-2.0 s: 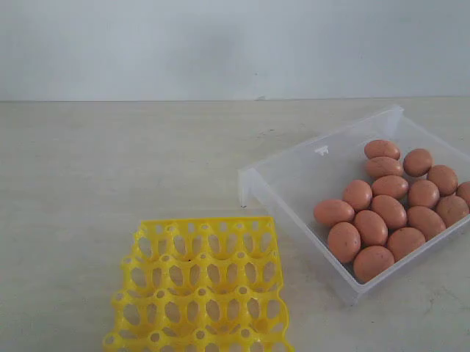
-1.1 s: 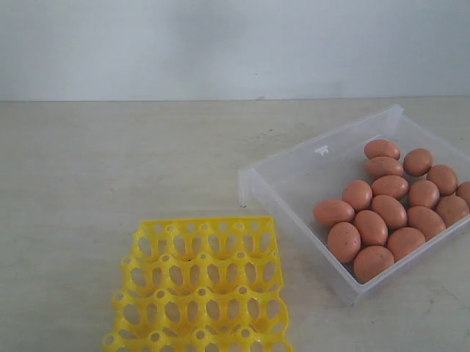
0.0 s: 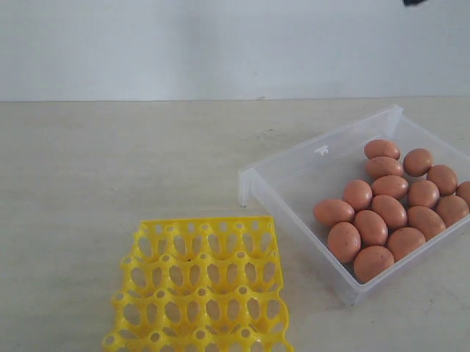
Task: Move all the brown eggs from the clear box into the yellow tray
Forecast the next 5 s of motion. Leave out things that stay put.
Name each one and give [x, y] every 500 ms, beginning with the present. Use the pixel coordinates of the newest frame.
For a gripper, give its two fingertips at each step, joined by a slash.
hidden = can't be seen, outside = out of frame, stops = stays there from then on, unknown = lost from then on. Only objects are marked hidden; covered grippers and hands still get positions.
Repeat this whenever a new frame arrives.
brown egg: [389, 212] [389, 212] [389, 212] [389, 212] [389, 212] [389, 212] [389, 214] [389, 213] [383, 172] [290, 11] [268, 37]
brown egg: [357, 196] [357, 196] [357, 196] [357, 196] [357, 196] [357, 196] [355, 197] [353, 195] [351, 192] [369, 202] [369, 207]
robot's right gripper: outside [374, 135]/[395, 132] [360, 174]/[393, 170] [361, 187]/[395, 183] [365, 197]/[398, 194] [369, 198]/[402, 193] [367, 219]/[400, 215] [369, 215]/[394, 212] [360, 167]/[386, 164] outside outside

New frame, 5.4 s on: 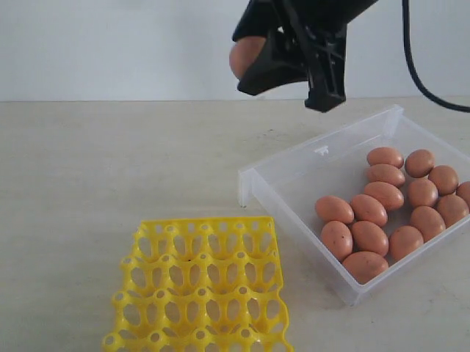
brown egg: [250, 59] hidden hidden hidden [43, 68] [124, 193] [130, 219] [140, 238] [146, 238] [148, 239] [149, 242]
robot's right gripper: [245, 85]/[241, 45] outside outside outside [10, 73]/[34, 71] [110, 196]/[132, 178] [120, 227]/[140, 209] [124, 252]/[142, 227] [121, 248]/[140, 225] [133, 249]/[153, 225] [121, 235]/[143, 210]

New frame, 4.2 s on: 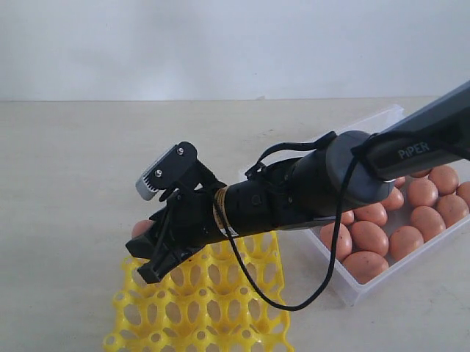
robot's right gripper: [132, 249]/[151, 226] [126, 250]/[147, 225] [120, 187]/[141, 171] [188, 42]/[188, 42] outside outside [442, 167]/[442, 167] [349, 161]/[349, 161] [336, 180]/[358, 176] [311, 186]/[331, 176] [315, 220]/[334, 211]

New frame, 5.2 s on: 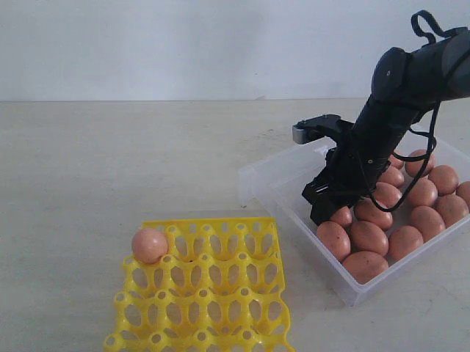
brown egg: [336, 213] [328, 183] [361, 106] hidden hidden hidden hidden [154, 199] [175, 202] [169, 219] [184, 234]
robot's right gripper: [316, 220]/[333, 211] [308, 184]/[328, 177] [337, 103]/[369, 97] outside outside outside [97, 200]/[111, 191] [120, 209]/[137, 186] [155, 208]/[175, 192] [149, 226]/[168, 210] [167, 245]/[185, 227]

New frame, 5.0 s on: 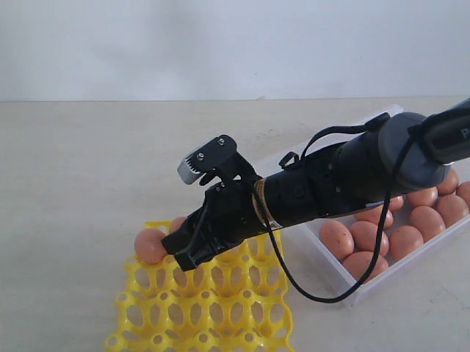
brown egg: [184, 234] [184, 234] [184, 235] [186, 238] [189, 243] stops
robot's right gripper: [167, 245]/[185, 227] [168, 245]/[185, 226] [168, 246]/[185, 225] [167, 247]/[185, 224] [163, 249]/[188, 220] [187, 126]/[187, 125] [421, 8]/[421, 7] outside [402, 177]/[402, 177] [352, 200]/[375, 188] [350, 196]/[370, 182]

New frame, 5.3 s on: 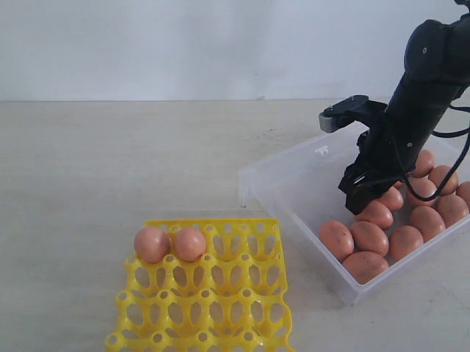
brown egg: [373, 214] [375, 220] [371, 214] [363, 184] [357, 118] [368, 81] [398, 122] [421, 123] hidden hidden hidden
robot's right gripper: [351, 209]/[369, 194] [352, 229]/[369, 215] [347, 227]/[365, 217] [338, 185]/[360, 178] [328, 116]/[353, 112] [335, 57]/[366, 54] [371, 104]/[405, 99] [382, 114]/[416, 108] outside outside outside

